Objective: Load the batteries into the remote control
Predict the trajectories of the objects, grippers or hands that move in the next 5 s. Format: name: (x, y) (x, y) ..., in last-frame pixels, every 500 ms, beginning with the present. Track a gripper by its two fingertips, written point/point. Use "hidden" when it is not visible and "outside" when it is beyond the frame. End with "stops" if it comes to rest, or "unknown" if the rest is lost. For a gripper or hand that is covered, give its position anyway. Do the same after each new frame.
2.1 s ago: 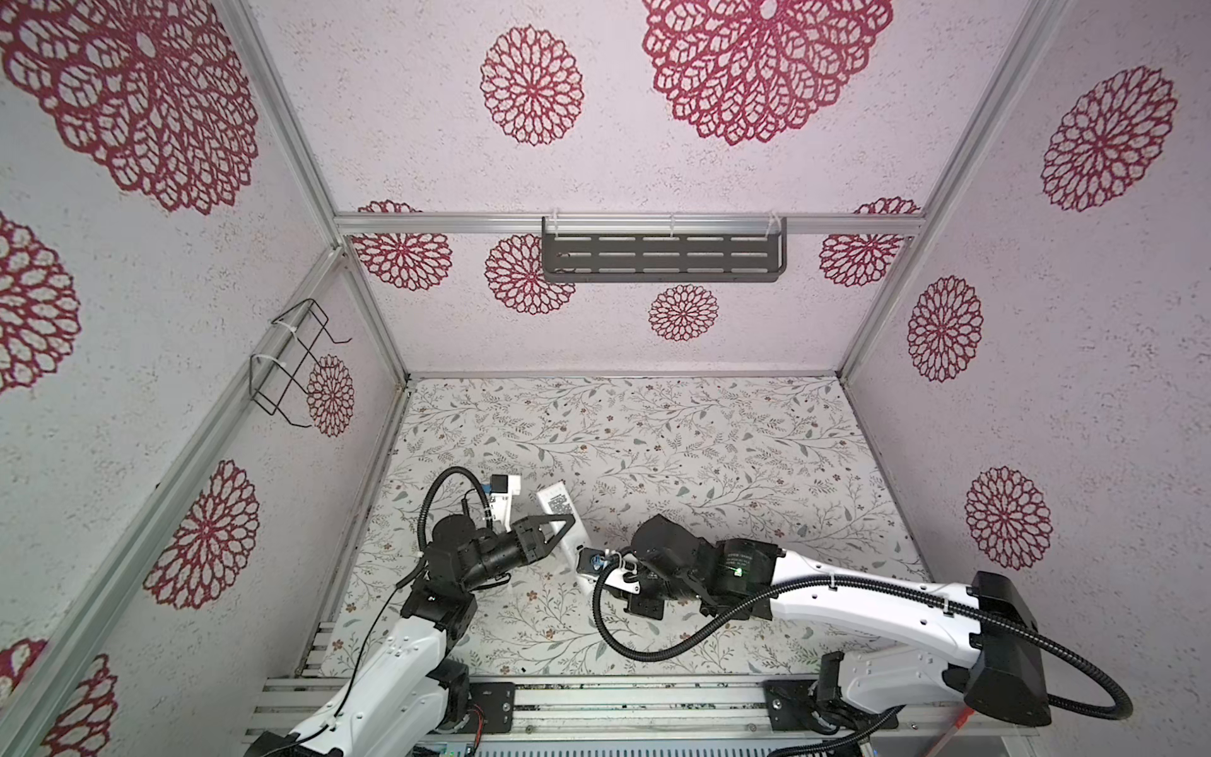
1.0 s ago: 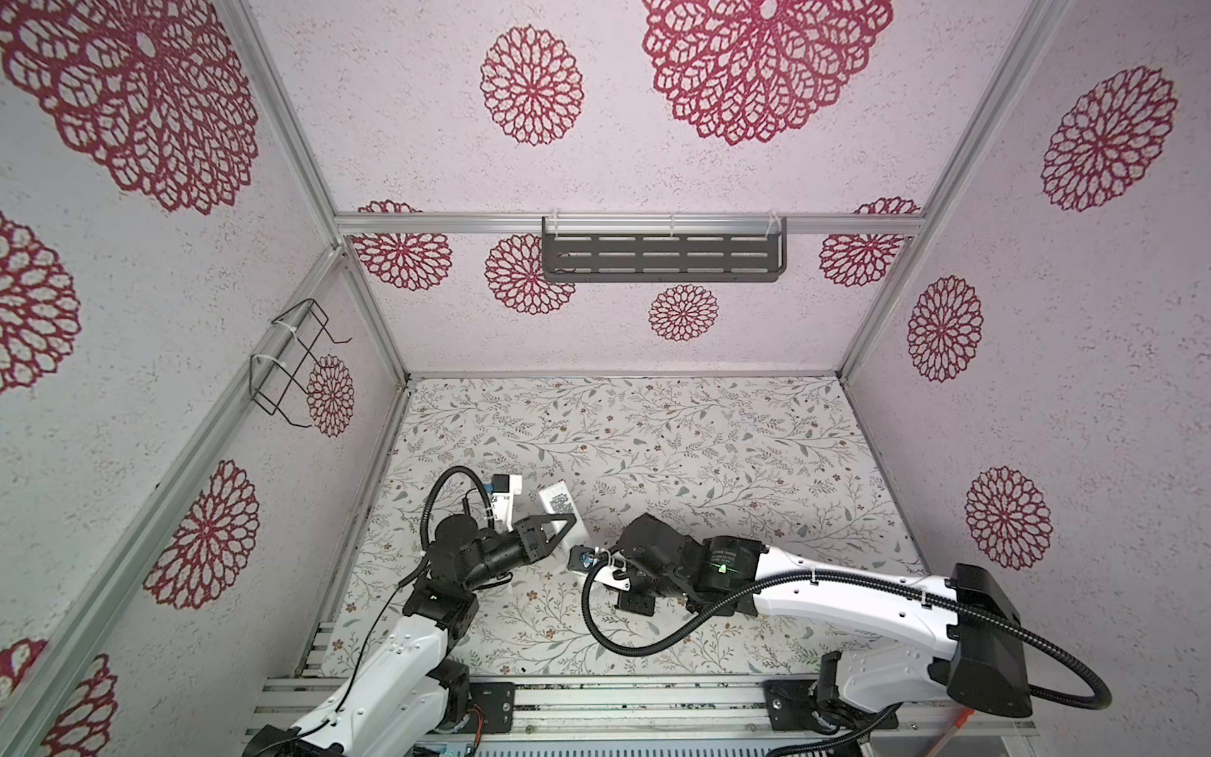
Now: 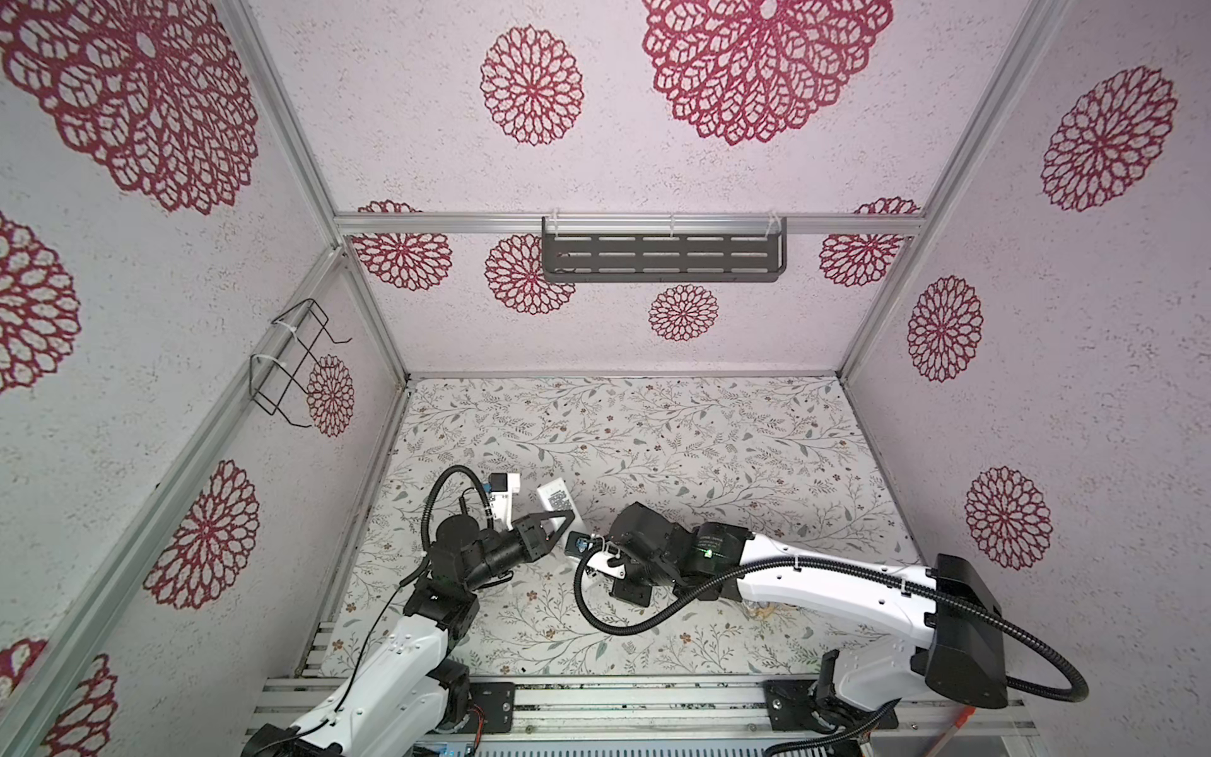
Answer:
robot's right gripper: (602, 569)/(602, 567) (584, 548)/(585, 546) (586, 551)/(587, 548) (599, 553)/(600, 549) (590, 562)/(591, 560) (591, 567)/(592, 565) (590, 569)/(591, 568) (590, 568)/(592, 565) (627, 548)/(644, 524) (656, 553)/(686, 532) (655, 558)/(682, 540)

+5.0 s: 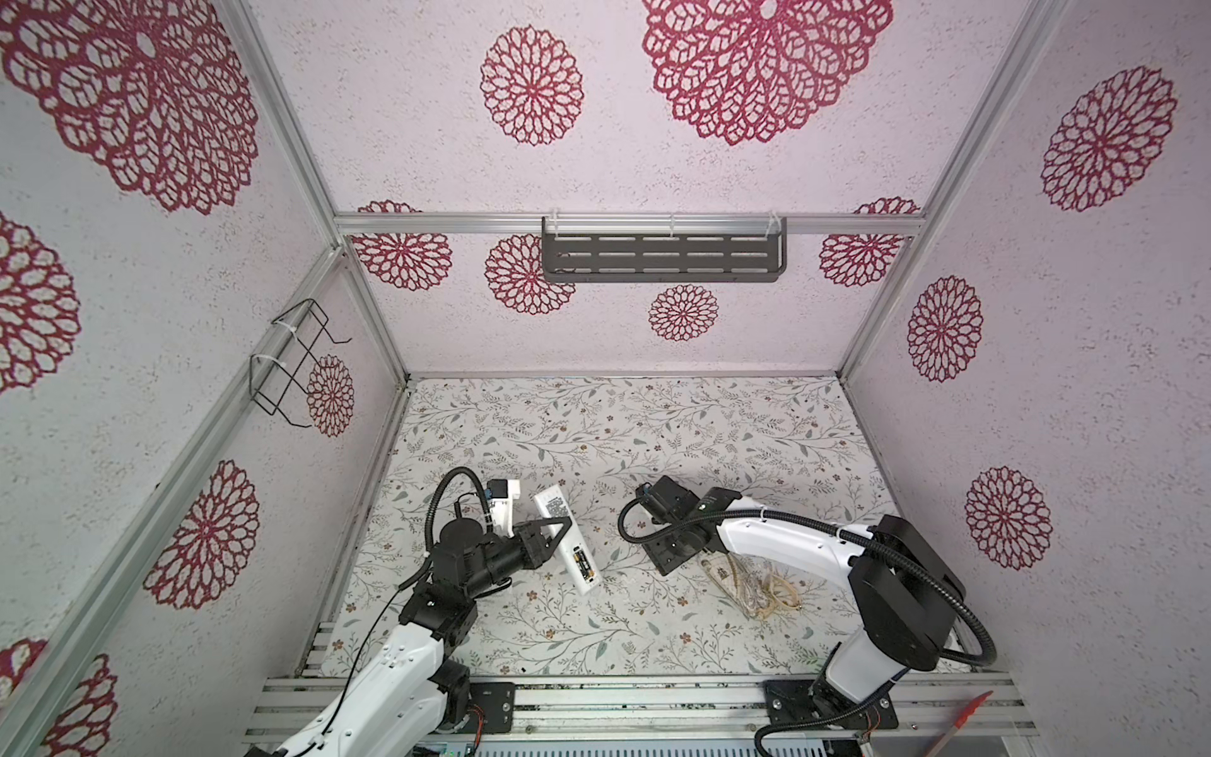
robot's right gripper: (655, 558)/(682, 540) (651, 556)/(673, 542) (655, 559)/(673, 549) (657, 557)/(671, 548) (657, 557)/(669, 550) (657, 558)/(670, 550) (658, 558)/(668, 552) (654, 560)/(663, 553) (636, 544)/(646, 537) (602, 548)/(611, 539) (578, 545)/(587, 535)

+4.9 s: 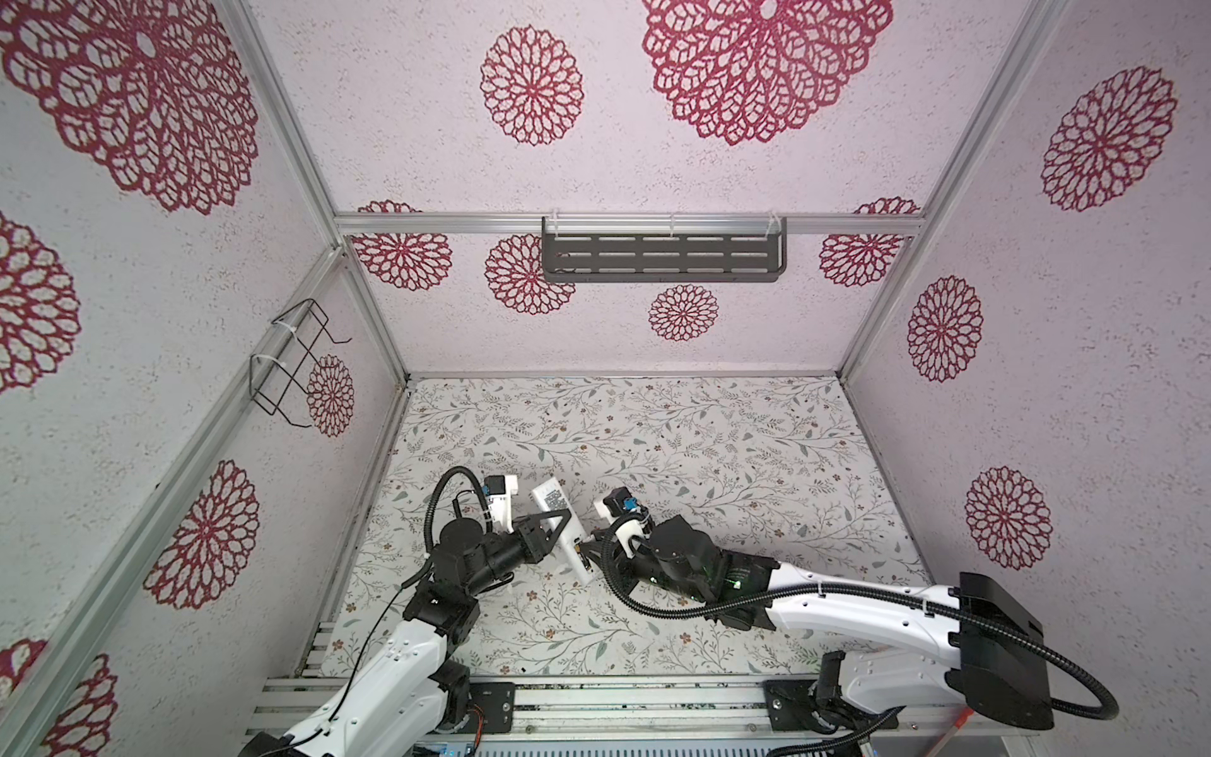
robot's right gripper: (582, 546)/(591, 537) (574, 549)/(583, 539) (575, 548)/(585, 539) (576, 548)/(585, 539) (575, 547)/(585, 538) (575, 547)/(584, 538) (574, 546)/(584, 537) (573, 548)/(587, 535) (578, 553)/(597, 534) (584, 533)/(603, 516) (580, 538)/(597, 522)

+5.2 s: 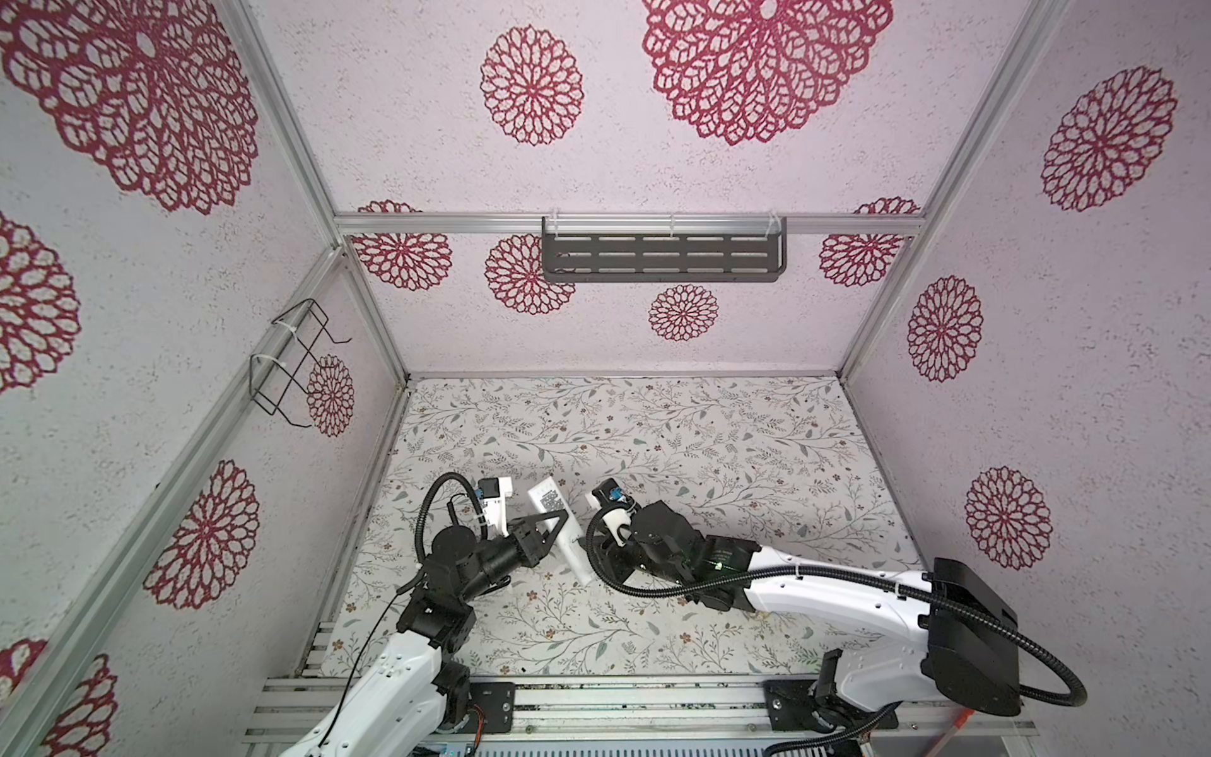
white remote control: (564, 530) (564, 532) (564, 532) (561, 529) (556, 524) (554, 524) (598, 503) (605, 492) (601, 499) stops
white battery cover: (581, 558) (581, 560) (581, 560) (578, 557) (573, 553) (571, 553) (611, 532) (619, 520) (614, 527) stops
robot's left gripper: (563, 515)/(567, 515) (561, 516)/(565, 516) (561, 517)/(566, 516) (561, 515)/(565, 514) (557, 513)/(561, 511) (556, 512)/(560, 510) (553, 510)/(574, 504) (574, 500)/(586, 512) (595, 494)/(605, 515) stops
robot's right gripper: (581, 540)/(597, 526) (581, 540)/(596, 526) (589, 544)/(609, 527) (581, 550)/(611, 522) (566, 559)/(591, 535) (568, 559)/(584, 542) (599, 538)/(616, 524) (610, 533)/(620, 516) (605, 542)/(609, 524) stops

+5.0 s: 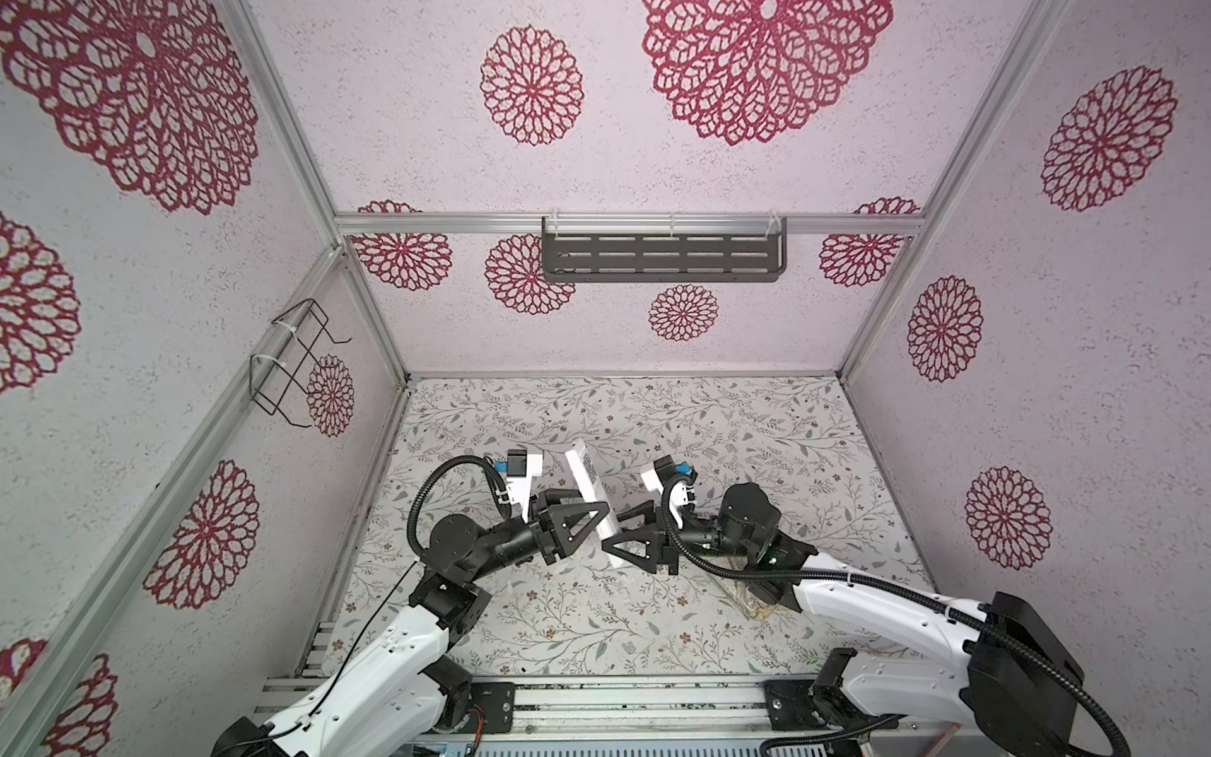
white remote control: (596, 503) (596, 505) (580, 498) (561, 524) (558, 537) (560, 539) (563, 539) (568, 539) (573, 539) (583, 539) (583, 539)
robot's left gripper: (602, 496)/(608, 508) (601, 497)/(608, 507) (574, 486)/(592, 488) (550, 516)/(575, 515) (550, 534)/(574, 534) (550, 538)/(574, 537) (554, 541)/(577, 539) (558, 537)/(579, 535) (548, 534)/(587, 529) (513, 513)/(562, 507) (416, 500)/(466, 475)
robot's right gripper: (602, 544)/(604, 527) (603, 546)/(608, 520) (618, 542)/(641, 513) (657, 539)/(694, 513) (670, 552)/(708, 528) (670, 555)/(709, 531) (670, 555)/(709, 530) (670, 555)/(709, 530) (671, 554)/(710, 529) (695, 519)/(741, 501) (776, 491)/(829, 498)

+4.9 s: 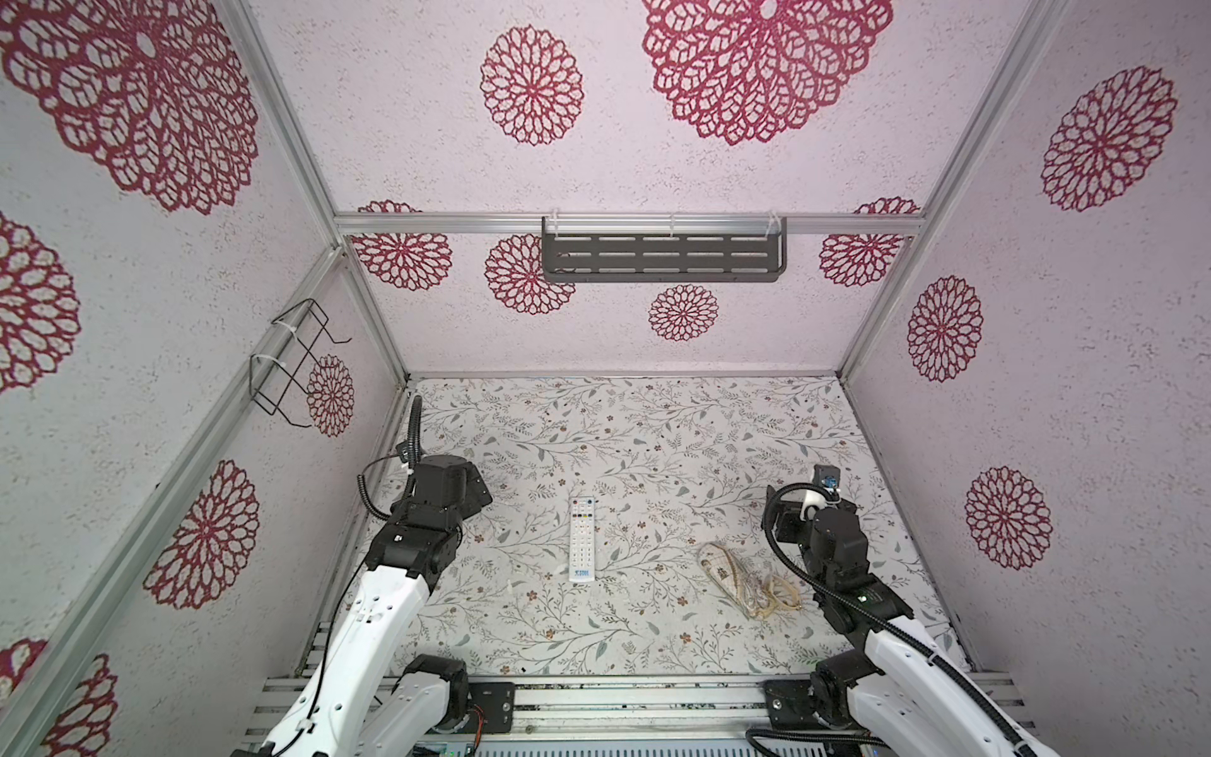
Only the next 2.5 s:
robot's left gripper: (421, 502)/(471, 477) (412, 485)/(461, 468) (402, 483)/(449, 466) stops

